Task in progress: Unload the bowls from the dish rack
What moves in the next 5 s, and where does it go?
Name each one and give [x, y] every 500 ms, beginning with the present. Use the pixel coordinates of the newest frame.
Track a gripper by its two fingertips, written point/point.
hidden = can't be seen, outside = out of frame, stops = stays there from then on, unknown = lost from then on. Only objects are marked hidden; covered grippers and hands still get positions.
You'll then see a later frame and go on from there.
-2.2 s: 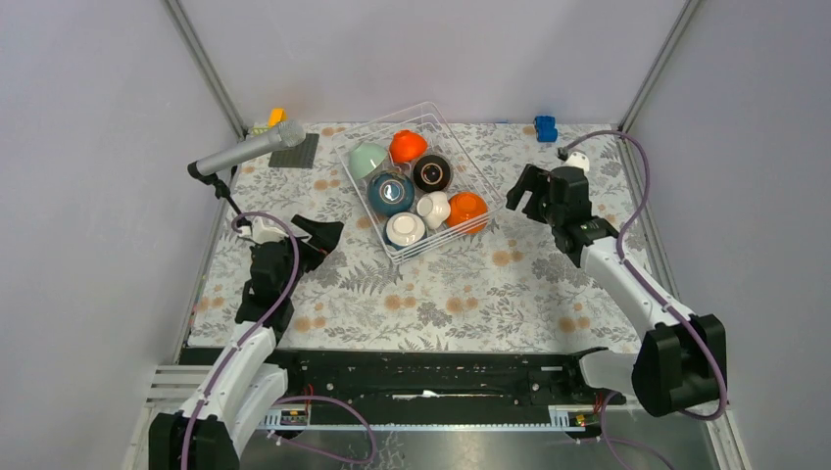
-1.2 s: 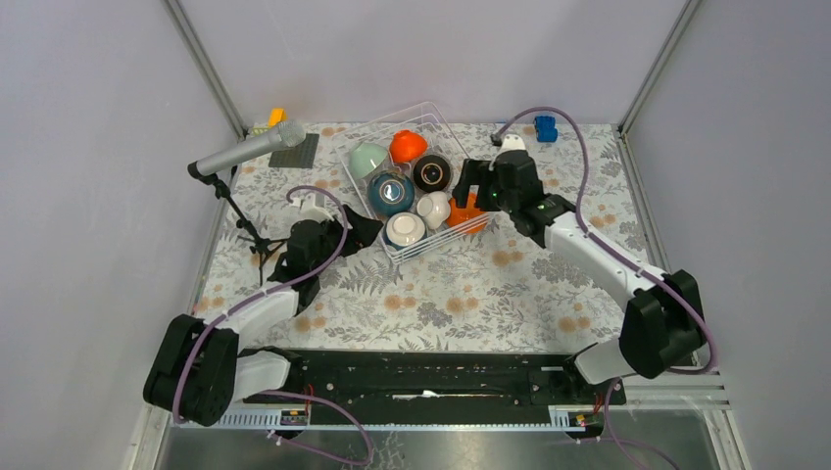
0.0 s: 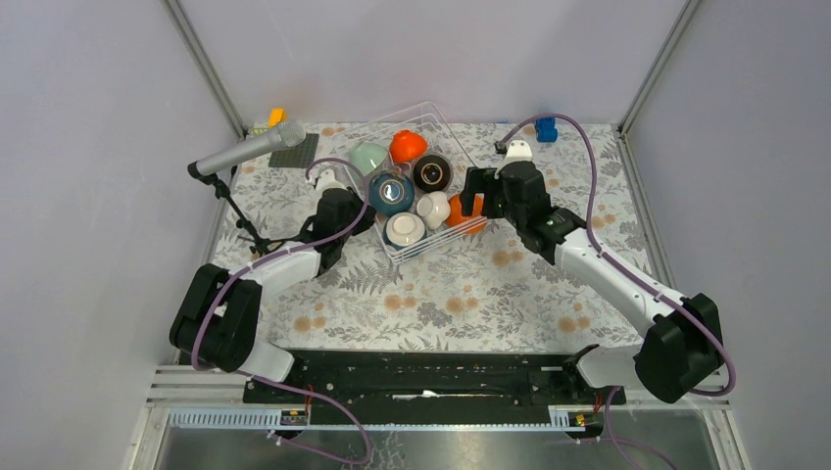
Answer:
white wire dish rack: [418, 182] [424, 187] [448, 206] stops
pale green bowl: [369, 161] [374, 166] [396, 188] stops
small white patterned bowl: [434, 209] [440, 215] [468, 236] [469, 236] [469, 236] [469, 236] [465, 232] [464, 232] [463, 232] [463, 233] [471, 223]
large blue bowl with tan interior: [391, 192] [397, 199] [421, 220] stops
dark brown bowl: [431, 173] [438, 178] [462, 196] stops
small red-orange bowl: [408, 147] [413, 152] [433, 170] stops
large orange bowl: [466, 212] [474, 218] [499, 236] stops
teal bowl with white base: [405, 230] [413, 238] [442, 260] stops
robot's left gripper: [371, 211]/[374, 210] [379, 219]/[382, 217] [406, 245]/[413, 241] [392, 237]/[415, 229] [379, 243]/[406, 235] [379, 244]/[406, 237] stops
robot's right gripper: [461, 196]/[497, 194] [457, 203]/[492, 199] [454, 211]/[488, 208] [461, 215]/[491, 215] [461, 215]/[490, 217] [455, 223]/[482, 225] [455, 222]/[474, 223] [461, 223]/[472, 224] [461, 220]/[467, 222] [460, 217]/[462, 218] [461, 212]/[461, 212]

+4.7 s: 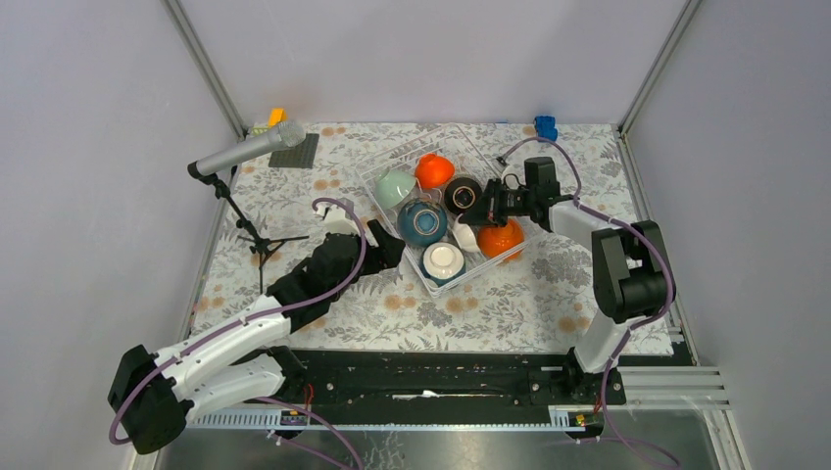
small white patterned bowl: [465, 235] [476, 212] [553, 180] [551, 169] stops
robot's right gripper: [460, 220]/[460, 220] [472, 195]/[472, 195] [543, 161]/[543, 161] [542, 156]/[542, 156] [536, 163]/[538, 163] [522, 160]/[543, 158] [484, 172]/[516, 173] [465, 210]/[491, 216] [464, 197]/[488, 207] [461, 183]/[485, 193] [459, 180]/[484, 191]

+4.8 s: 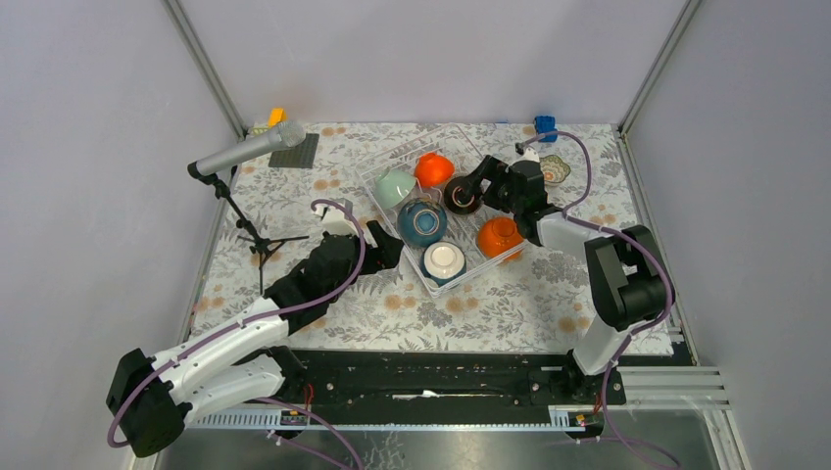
robot's left gripper: [372, 246]/[401, 241] [372, 246]/[401, 241] [370, 246]/[399, 242] [366, 244]/[397, 239] [360, 201]/[396, 197] [371, 175]/[407, 182] [384, 171]/[417, 184] [380, 176]/[411, 190] [380, 176]/[406, 187] [368, 163]/[398, 171] [350, 165]/[367, 163]
robot's right gripper: [460, 181]/[485, 192] [457, 174]/[481, 185] [460, 157]/[485, 167] [453, 146]/[478, 155] [461, 194]/[486, 192] [465, 192]/[489, 190] [464, 187]/[496, 185] stops

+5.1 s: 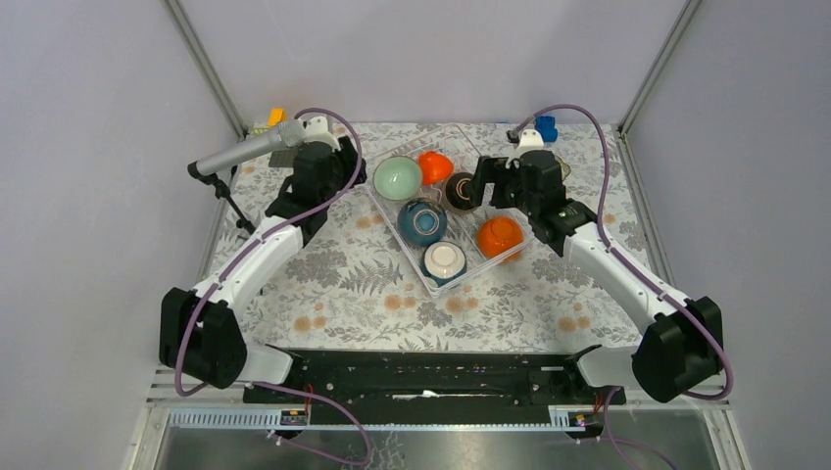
pale green bowl: [397, 178] [395, 182] [395, 182] [397, 181] [396, 177] [382, 184] [357, 227] [354, 246] [348, 238] [342, 216] [337, 200]
grey microphone: [248, 149] [248, 149] [248, 149] [248, 149] [248, 149] [248, 153] [248, 174] stops
robot's left gripper: [347, 165]/[365, 161] [360, 175]/[382, 169] [363, 174]/[382, 170] [369, 176]/[382, 174] [376, 174]/[376, 174] [356, 178]/[356, 178] [325, 234]/[325, 234] [331, 250]/[331, 250] [326, 247]/[326, 247] [320, 230]/[320, 230] [314, 209]/[314, 209]

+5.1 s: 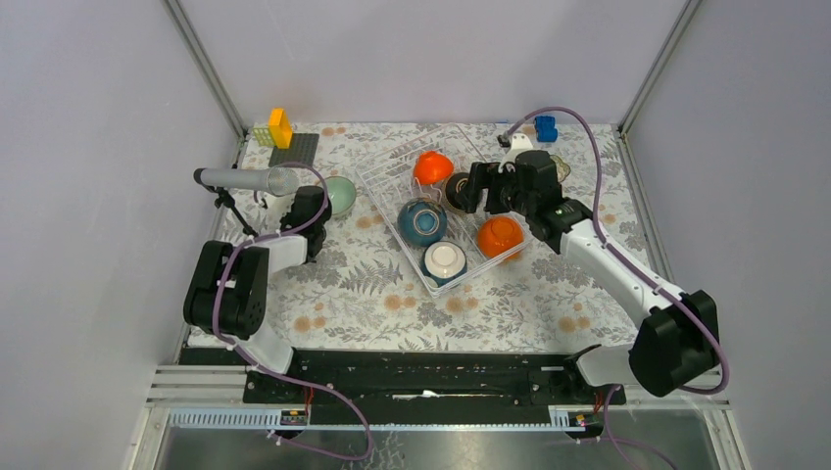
robot's left gripper: [314, 209]/[314, 209] [317, 211]/[328, 199] [351, 232]/[363, 221] [372, 243]/[388, 236] [372, 243]/[393, 237] [390, 223]/[410, 221] [390, 205]/[421, 205] [394, 208]/[424, 210] [397, 209]/[409, 209] stops
robot's right gripper: [457, 196]/[487, 193] [441, 210]/[469, 207] [431, 220]/[457, 219] [427, 214]/[445, 219] [426, 212]/[443, 217] [426, 211]/[439, 212] [431, 205]/[450, 205] [432, 216]/[453, 216] [436, 213]/[456, 214] [429, 217]/[446, 217] [428, 215]/[445, 216]

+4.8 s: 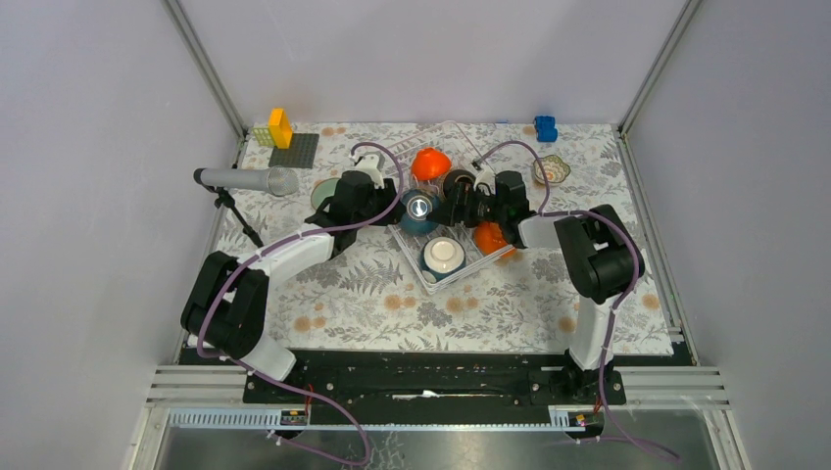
large blue bowl with tan interior: [418, 212] [418, 212] [418, 212] [417, 212] [418, 210] [417, 221] [417, 225] [417, 225] [417, 225] [417, 223] [445, 196]
robot's left gripper: [392, 207]/[404, 208] [386, 204]/[413, 205] [394, 200]/[413, 200] [398, 200]/[408, 200] [393, 202]/[408, 201] [381, 209]/[405, 206] [379, 215]/[402, 212] [372, 218]/[395, 215] [365, 219]/[388, 214] [361, 218]/[384, 213] [356, 219]/[380, 214]
robot's right gripper: [428, 216]/[445, 216] [428, 210]/[446, 214] [429, 207]/[445, 213] [426, 208]/[442, 213] [424, 205]/[435, 209] [425, 201]/[432, 202] [422, 208]/[434, 205] [435, 198]/[454, 201] [437, 216]/[454, 218] [443, 221]/[443, 221] [470, 197]/[470, 197]

